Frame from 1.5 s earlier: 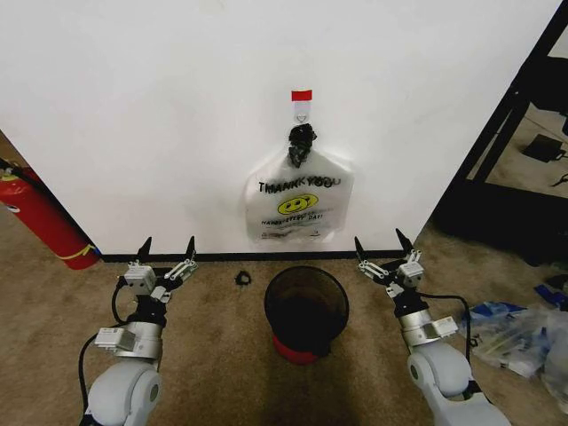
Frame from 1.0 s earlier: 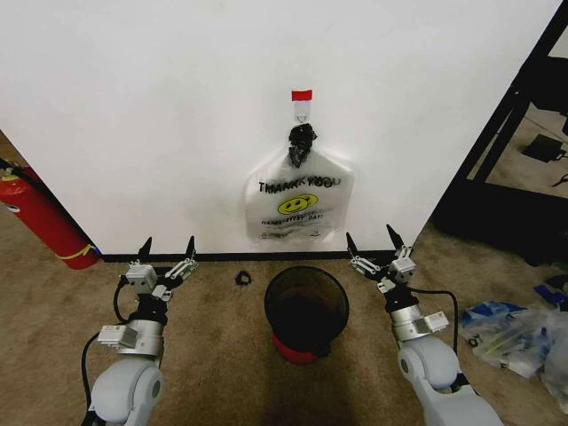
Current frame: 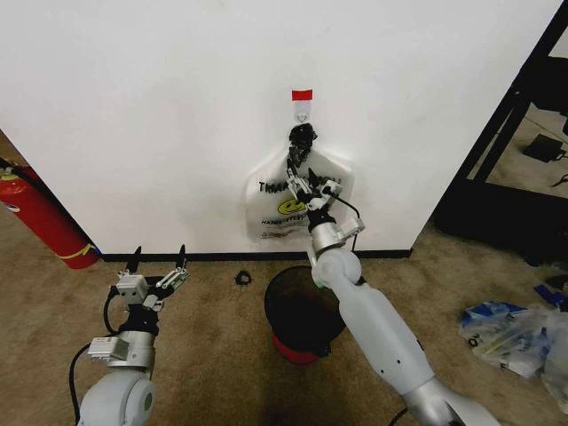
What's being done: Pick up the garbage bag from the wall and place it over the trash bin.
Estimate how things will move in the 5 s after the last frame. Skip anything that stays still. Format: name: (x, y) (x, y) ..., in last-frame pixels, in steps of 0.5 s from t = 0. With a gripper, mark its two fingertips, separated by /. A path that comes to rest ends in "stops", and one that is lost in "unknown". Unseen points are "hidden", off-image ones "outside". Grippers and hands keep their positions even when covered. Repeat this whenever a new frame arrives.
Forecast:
translucent plastic bag with blue handles: (299, 199) (299, 198) (300, 198) (298, 195) (313, 209) (326, 222) (331, 231) (328, 220) (310, 209) stops
robot's left gripper: (141, 249)/(181, 247) (144, 248)/(183, 246) (152, 247)/(190, 245) (152, 246)/(189, 245) (155, 246)/(193, 245) (152, 247)/(191, 246) (153, 247)/(191, 245) (160, 246)/(198, 246) (243, 228)/(277, 242) (297, 223)/(329, 237) (314, 216)/(339, 228)
robot's right gripper: (308, 167)/(291, 159) (300, 160)/(293, 157) (306, 160)/(306, 160) (320, 213)/(320, 213) (339, 276)/(338, 276) (354, 291)/(354, 291) (364, 309)/(364, 309) (372, 270)/(372, 270) (349, 264)/(341, 271) (377, 248)/(350, 256) (445, 236)/(406, 237)

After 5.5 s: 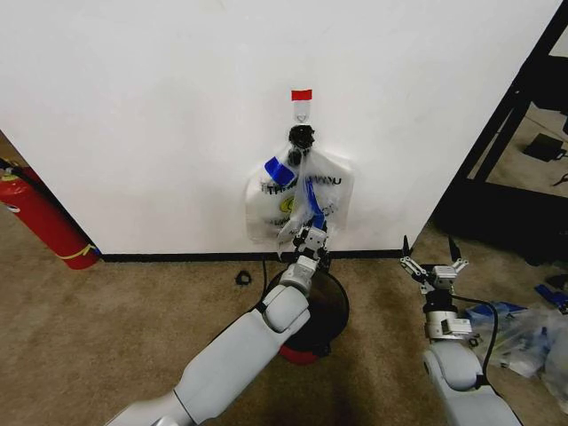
translucent plastic bag with blue handles: (310, 209) (309, 208) (309, 207) (308, 207) (308, 207) (308, 207) (307, 207) (304, 207) (301, 209) (298, 209) (296, 209)
robot's left gripper: (314, 218)/(322, 222) (307, 226)/(307, 226) (307, 228)/(307, 228) (305, 225)/(309, 226) (311, 227)/(315, 229) (309, 222)/(324, 228) (309, 219)/(312, 220) (297, 220)/(297, 220) (281, 219)/(281, 219) stops
robot's right gripper: (448, 237)/(409, 238) (440, 239)/(401, 240) (436, 241)/(397, 243) (435, 242)/(397, 244) (436, 243)/(398, 245) (439, 245)/(400, 247) (440, 244)/(401, 246) (407, 226)/(374, 232) (348, 199)/(325, 214) (320, 206)/(302, 227) (325, 212)/(309, 238)

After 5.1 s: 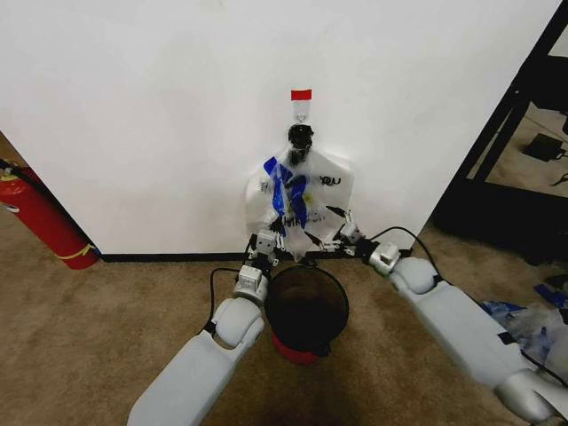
translucent plastic bag with blue handles: (296, 209) (294, 206) (295, 206) (296, 204) (296, 204) (296, 206) (300, 220) (306, 238) (319, 257) (318, 264) (314, 268)
robot's left gripper: (279, 218)/(279, 218) (278, 218)/(278, 218) (277, 219)/(277, 219) (275, 219)/(275, 219) (276, 219)/(276, 219) (276, 219)/(276, 219) (258, 212)/(258, 212) (248, 253)/(248, 253) (249, 259)/(249, 259) (240, 239)/(240, 239) (245, 246)/(246, 246)
robot's right gripper: (326, 210)/(310, 234) (309, 203)/(292, 225) (307, 203)/(291, 227) (311, 194)/(293, 215) (308, 202)/(300, 210) (311, 203)/(311, 203) (331, 215)/(331, 215) (376, 267)/(376, 267) (393, 277)/(393, 277) (426, 240)/(426, 240) (396, 246)/(396, 246)

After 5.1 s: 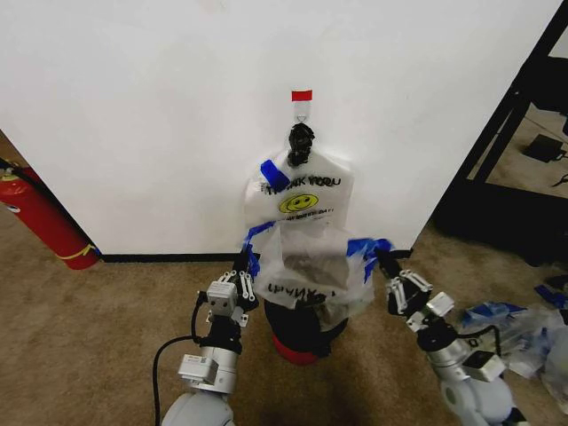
translucent plastic bag with blue handles: (313, 269) (317, 282) (329, 286) (332, 298) (335, 307) (333, 291) (314, 296) (316, 304) (313, 309) (311, 314) (310, 317)
robot's left gripper: (245, 249)/(245, 249) (262, 282)/(262, 282) (276, 283)/(276, 283) (287, 292)/(288, 292) (289, 303)/(289, 303) (276, 283)/(276, 284) (258, 276)/(258, 276) (262, 291)/(262, 291) (248, 282)/(248, 282) (256, 319)/(256, 319) (252, 328)/(252, 328)
robot's right gripper: (382, 252)/(382, 252) (384, 265)/(384, 265) (404, 271)/(404, 271) (405, 274)/(405, 274) (422, 297)/(422, 297) (413, 277)/(413, 277) (374, 291)/(374, 291) (376, 296)/(376, 296) (365, 284)/(365, 284) (365, 330)/(365, 330) (371, 338)/(371, 338)

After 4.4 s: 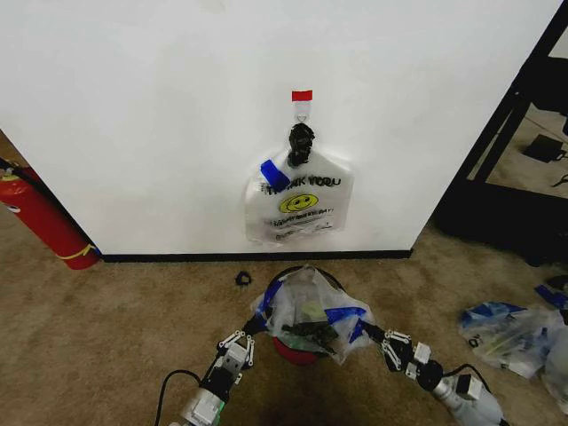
robot's left gripper: (256, 316)/(256, 316) (253, 328)/(253, 328) (253, 331)/(253, 331) (248, 322)/(248, 323) (240, 323)/(240, 323) (245, 324)/(245, 324) (229, 326)/(242, 340) (249, 301)/(270, 338) (260, 250)/(286, 271) (275, 259)/(298, 274) (271, 273)/(285, 282)
robot's right gripper: (365, 325)/(365, 325) (372, 338)/(372, 339) (367, 343)/(367, 343) (373, 327)/(373, 327) (377, 308)/(377, 308) (370, 309)/(370, 309) (397, 311)/(389, 323) (404, 311)/(397, 348) (386, 244)/(362, 267) (383, 245)/(356, 269) (383, 250)/(356, 274)

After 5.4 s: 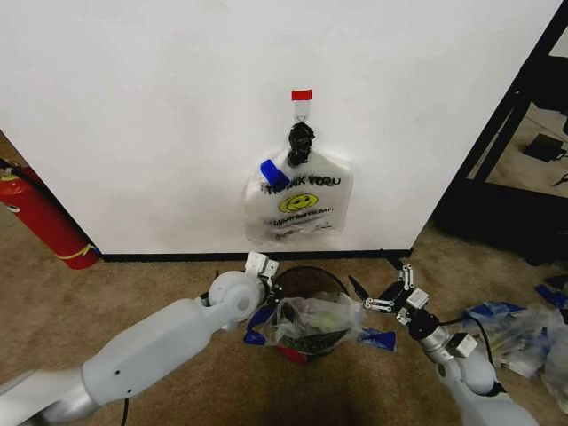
translucent plastic bag with blue handles: (314, 324) (300, 308) (295, 304) (292, 306) stops
black mesh trash bin with red base: (307, 313) (290, 298) (283, 299) (280, 302) (278, 305) stops
robot's left gripper: (276, 287)/(279, 288) (256, 286)/(257, 286) (248, 301)/(249, 300) (240, 305)/(241, 304) (236, 303)/(244, 298) (237, 271)/(263, 284) (262, 282)/(284, 308) (279, 297)/(295, 309) (277, 291)/(280, 293) (267, 283)/(267, 283) (270, 287)/(271, 287)
robot's right gripper: (381, 252)/(354, 277) (376, 255)/(350, 279) (369, 259)/(342, 279) (355, 276)/(327, 289) (357, 282)/(328, 292) (359, 288)/(330, 300) (356, 290)/(333, 315) (351, 295)/(328, 320) (349, 299)/(327, 323) (347, 301)/(323, 320) (330, 302)/(302, 308)

